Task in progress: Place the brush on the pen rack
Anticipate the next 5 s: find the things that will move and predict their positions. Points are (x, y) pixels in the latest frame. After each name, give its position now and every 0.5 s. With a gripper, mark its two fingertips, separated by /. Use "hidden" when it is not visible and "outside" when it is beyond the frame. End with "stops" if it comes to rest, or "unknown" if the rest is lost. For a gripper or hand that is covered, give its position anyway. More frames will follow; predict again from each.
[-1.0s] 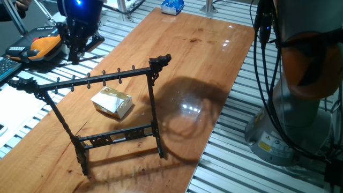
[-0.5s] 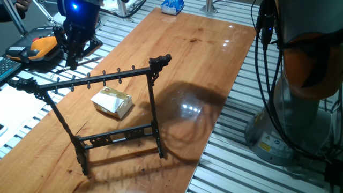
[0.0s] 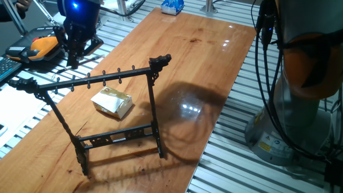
thin dark calligraphy brush: (80, 63) (80, 65) (81, 66) (81, 68) (80, 72) (78, 74) (77, 76) (77, 78) (76, 79) (76, 81) (77, 82)
gripper: (71, 66)/(74, 67) (74, 68)/(76, 69) (74, 68)/(77, 69) (75, 70)/(77, 71) (75, 73)/(77, 74) (74, 74)/(77, 74) (74, 75)/(77, 75) (74, 77)/(76, 78) (73, 78)/(76, 79) (73, 79)/(76, 80) (73, 82)/(75, 82)

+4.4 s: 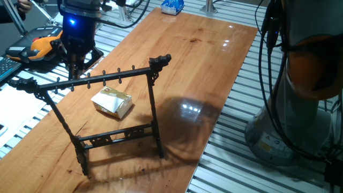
thin dark calligraphy brush: (76, 80) (77, 82) (78, 83) (79, 85) (78, 85) (79, 85) (79, 86) (79, 90) (78, 94) (77, 101) (76, 112)
gripper: (73, 79)/(76, 80) (73, 81)/(76, 82) (73, 84)/(75, 84) (73, 87)/(75, 87) (72, 87)/(75, 87) (72, 87)/(75, 88) (73, 88)/(75, 88) (73, 88)/(76, 89) (73, 89)/(76, 90) (71, 88)/(78, 90) (70, 86)/(80, 89)

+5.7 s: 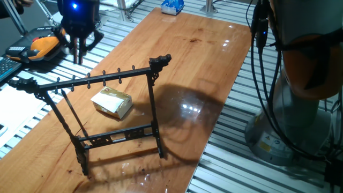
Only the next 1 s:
gripper: (77, 61)/(80, 62) (85, 57)/(85, 57) (94, 44)/(94, 44)

